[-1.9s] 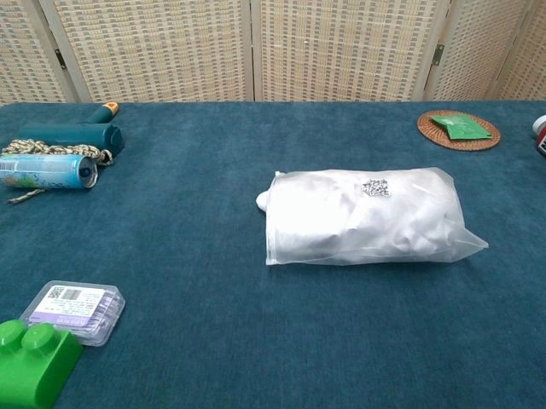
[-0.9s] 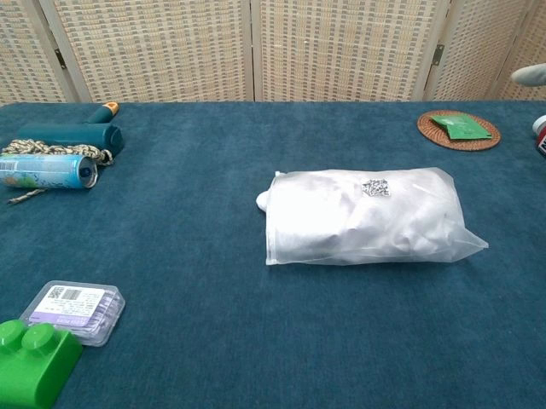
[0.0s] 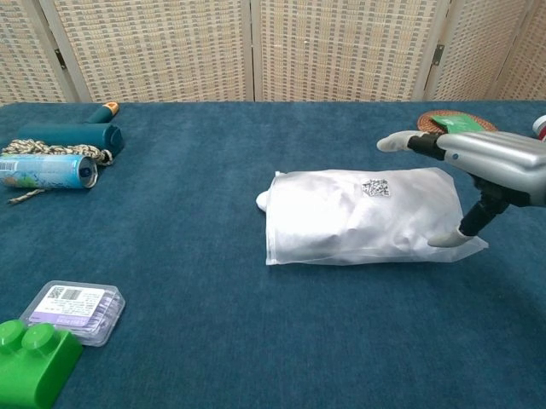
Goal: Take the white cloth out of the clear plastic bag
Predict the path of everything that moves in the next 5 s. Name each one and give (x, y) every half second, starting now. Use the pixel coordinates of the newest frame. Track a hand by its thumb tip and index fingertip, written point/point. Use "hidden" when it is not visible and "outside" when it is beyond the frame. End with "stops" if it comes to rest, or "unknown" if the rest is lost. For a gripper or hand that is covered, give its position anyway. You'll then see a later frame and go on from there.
white cloth: (360, 215) (360, 217) (359, 217) (355, 216) (360, 207) (359, 156) (351, 116) (332, 96) (302, 88) (275, 81) (261, 74)
clear plastic bag: (367, 216) (367, 220) (366, 220) (363, 220) (371, 211) (372, 161) (364, 122) (346, 103) (316, 96) (291, 89) (276, 82)
left robot hand: outside outside outside outside outside outside (0, 149)/(12, 82) (25, 111)/(39, 41) (70, 81)/(83, 6) (115, 82)/(127, 0) (144, 90)/(158, 0)
right robot hand: (429, 243)/(378, 146) (416, 247)/(369, 161) (408, 247)/(360, 165) (398, 247)/(357, 180) (399, 232)/(368, 182) (412, 185)/(379, 131) (419, 157)/(387, 90) (409, 146)/(379, 70) (384, 141)/(356, 61) (361, 135)/(333, 51) (348, 128)/(321, 43)

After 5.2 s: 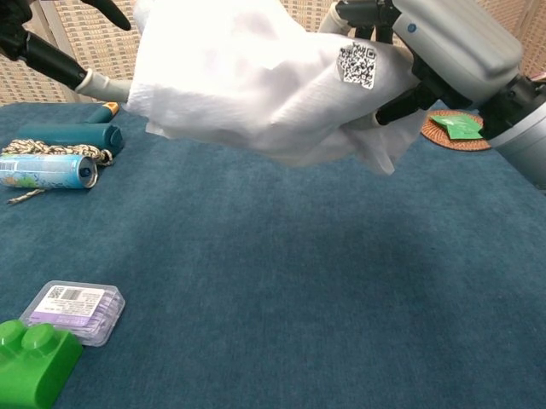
white cloth: (258, 72) (256, 71) (253, 70) (249, 71) (250, 72) (252, 77) (242, 92) (228, 113) (211, 133) (189, 164) (176, 190)
clear plastic bag: (271, 79) (269, 77) (260, 77) (256, 77) (258, 78) (264, 84) (268, 102) (279, 126) (294, 153) (282, 188) (258, 211)
left robot hand: (152, 94)/(166, 0) (160, 94)/(174, 0) (171, 80)/(183, 0) (172, 82)/(179, 0) (179, 68)/(186, 13) (179, 66)/(185, 26) (151, 60)/(163, 30) (126, 58)/(142, 32) (109, 67)/(125, 42) (102, 89)/(118, 64) (106, 107)/(123, 86)
right robot hand: (344, 126)/(317, 40) (337, 124)/(311, 36) (330, 123)/(304, 33) (325, 123)/(299, 33) (326, 127)/(299, 36) (328, 130)/(305, 42) (332, 148)/(293, 53) (338, 164)/(290, 64) (349, 179)/(303, 79) (372, 196)/(326, 101) (395, 200)/(351, 102)

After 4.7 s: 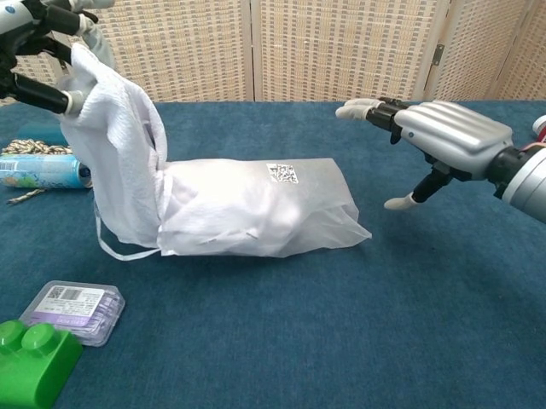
white cloth: (177, 183) (176, 194) (176, 195) (177, 197) (179, 200) (181, 202) (189, 198) (192, 197) (194, 201) (190, 203) (187, 206)
clear plastic bag: (258, 207) (258, 214) (258, 214) (258, 216) (258, 220) (261, 221) (287, 216) (354, 205) (407, 197) (434, 193) (442, 190)
left robot hand: (102, 101)/(118, 76) (108, 111)/(127, 92) (108, 112)/(127, 93) (109, 114)/(128, 95) (110, 117)/(129, 98) (109, 121)/(126, 102) (98, 125)/(115, 105) (86, 128)/(104, 106) (83, 129)/(102, 106) (72, 133)/(91, 110) (64, 139)/(84, 115)
right robot hand: (385, 204)/(336, 113) (402, 198)/(361, 95) (384, 221)/(351, 153) (368, 239)/(342, 195) (353, 248)/(336, 210) (343, 237)/(340, 218) (369, 224)/(367, 211) (439, 205)/(436, 193) (497, 192)/(494, 179) (526, 189)/(524, 176) (536, 184)/(532, 170)

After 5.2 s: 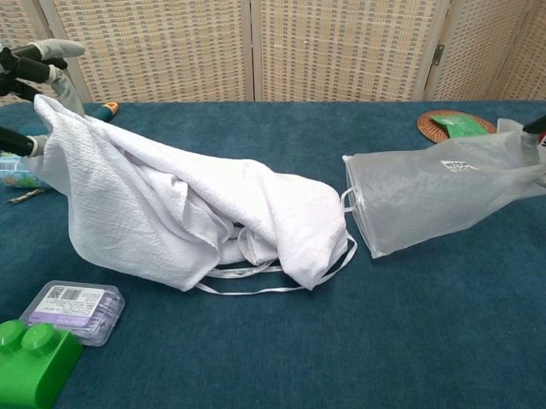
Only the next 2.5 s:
white cloth: (187, 207) (183, 237) stops
clear plastic bag: (444, 189) (456, 189) (456, 203) (456, 209) stops
left robot hand: (64, 141)/(84, 117) (66, 150)/(80, 54) (30, 153)/(42, 45) (5, 157)/(16, 43) outside outside
right robot hand: (537, 180)/(533, 165) (544, 175)/(518, 78) outside outside outside outside

